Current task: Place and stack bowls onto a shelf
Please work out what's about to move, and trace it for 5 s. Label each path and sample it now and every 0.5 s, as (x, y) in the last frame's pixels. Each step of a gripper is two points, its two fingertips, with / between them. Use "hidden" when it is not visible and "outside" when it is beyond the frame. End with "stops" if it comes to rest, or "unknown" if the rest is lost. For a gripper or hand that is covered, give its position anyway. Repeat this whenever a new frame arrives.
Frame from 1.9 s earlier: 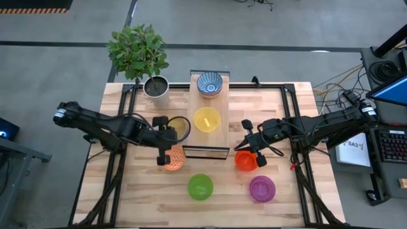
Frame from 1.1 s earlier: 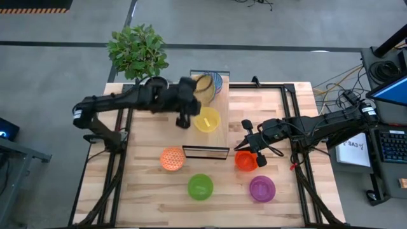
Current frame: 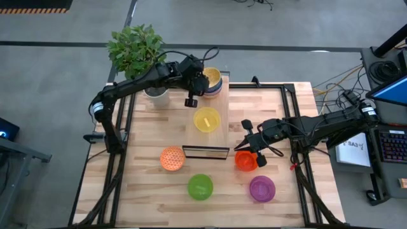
robot's left gripper: (205, 88)/(205, 89) (206, 88)/(206, 91) (202, 82)/(201, 90) (198, 118)/(197, 124) (189, 133)/(189, 140) (183, 135)/(183, 141) stops
robot's right gripper: (234, 150)/(234, 150) (234, 150)/(234, 150) (234, 150)/(234, 150) (234, 150)/(234, 150) (231, 145)/(231, 145) (228, 140)/(228, 140) (237, 141)/(237, 141) (241, 146)/(243, 142) (246, 149)/(248, 144) (245, 151)/(246, 146) (248, 149)/(248, 149)

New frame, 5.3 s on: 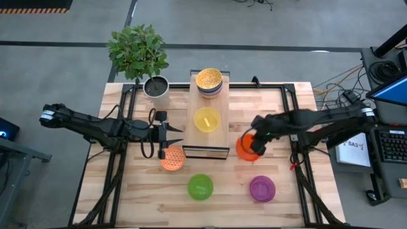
orange plastic bowl: (249, 147) (233, 122) (212, 110) (208, 116) stops
robot's left gripper: (183, 132)/(183, 138) (183, 132)/(183, 138) (183, 132)/(183, 138) (183, 133)/(183, 139) (183, 133)/(183, 139) (183, 133)/(183, 139) (182, 133)/(182, 139) (175, 138)/(176, 143) (171, 157)/(171, 163) (171, 163)/(171, 171) (171, 168)/(170, 177)
robot's right gripper: (251, 139)/(251, 139) (239, 113)/(239, 113) (219, 102)/(219, 102) (214, 108)/(214, 108) (213, 109)/(214, 108) (215, 105)/(218, 101) (222, 121)/(223, 117) (232, 147)/(232, 145) (235, 149)/(235, 146) stops

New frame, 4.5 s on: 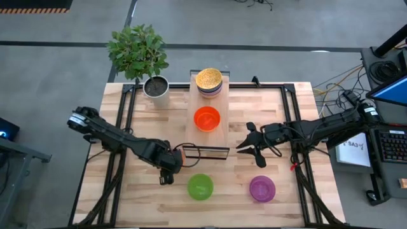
orange patterned bowl: (172, 158) (173, 159) (173, 160) (178, 150) (189, 112) (200, 71) (205, 71) (207, 76) stops
robot's left gripper: (171, 163)/(171, 171) (171, 168)/(170, 177) (170, 175)/(170, 175) (175, 167)/(175, 167) (187, 130)/(187, 130) (201, 81)/(201, 81) (205, 83)/(205, 84) (206, 84)/(205, 86) (209, 84)/(209, 89) (201, 88)/(200, 93) (199, 89)/(198, 95)

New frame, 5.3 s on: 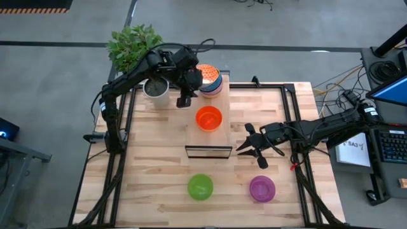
robot's left gripper: (197, 91)/(197, 96) (194, 89)/(194, 93) (191, 73)/(191, 76) (192, 72)/(192, 75) (195, 76)/(195, 79) (187, 71)/(188, 74) (192, 74)/(193, 77) (197, 78)/(197, 81) (194, 79)/(194, 82) (203, 101)/(203, 105) (196, 134)/(195, 138)
robot's right gripper: (237, 154)/(236, 151) (237, 155)/(236, 152) (237, 155)/(236, 152) (237, 155)/(236, 152) (237, 155)/(236, 152) (237, 155)/(236, 152) (237, 154)/(236, 151) (237, 154)/(236, 151) (237, 154)/(236, 151) (237, 154)/(236, 151) (243, 168)/(242, 166)

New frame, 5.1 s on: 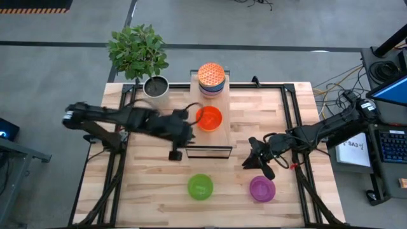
purple plastic bowl: (262, 189) (262, 189) (262, 189) (262, 189) (262, 189) (262, 189) (262, 189) (255, 180) (247, 168) (238, 156) (228, 141)
robot's left gripper: (195, 137)/(195, 141) (189, 149)/(189, 153) (188, 148)/(187, 152) (189, 148)/(188, 152) (189, 148)/(189, 152) (189, 147)/(189, 151) (189, 147)/(189, 151) (189, 147)/(189, 151) (188, 137)/(189, 141) (187, 131)/(188, 135) (187, 130)/(188, 134)
robot's right gripper: (243, 168)/(242, 166) (251, 167)/(251, 165) (254, 166)/(254, 165) (254, 166)/(254, 165) (256, 176)/(256, 175) (257, 176)/(257, 174) (260, 179)/(260, 172) (259, 179)/(259, 173) (259, 176)/(259, 176) (247, 147)/(247, 147) (227, 114)/(227, 114)

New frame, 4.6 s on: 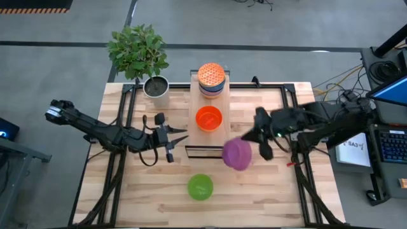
purple plastic bowl: (237, 154) (225, 138) (214, 123) (210, 117) stops
robot's left gripper: (187, 131)/(188, 135) (186, 129)/(187, 133) (181, 127)/(182, 131) (181, 127)/(182, 131) (181, 127)/(182, 131) (182, 129)/(183, 133) (183, 129)/(184, 133) (188, 151)/(189, 154) (192, 177)/(192, 180) (186, 177)/(188, 181) (187, 179)/(192, 186)
robot's right gripper: (242, 140)/(242, 140) (223, 110)/(223, 110) (215, 104)/(215, 104) (217, 106)/(217, 105) (216, 107)/(217, 104) (217, 104)/(219, 100) (220, 101)/(221, 98) (228, 116)/(228, 113) (236, 119)/(236, 116) stops

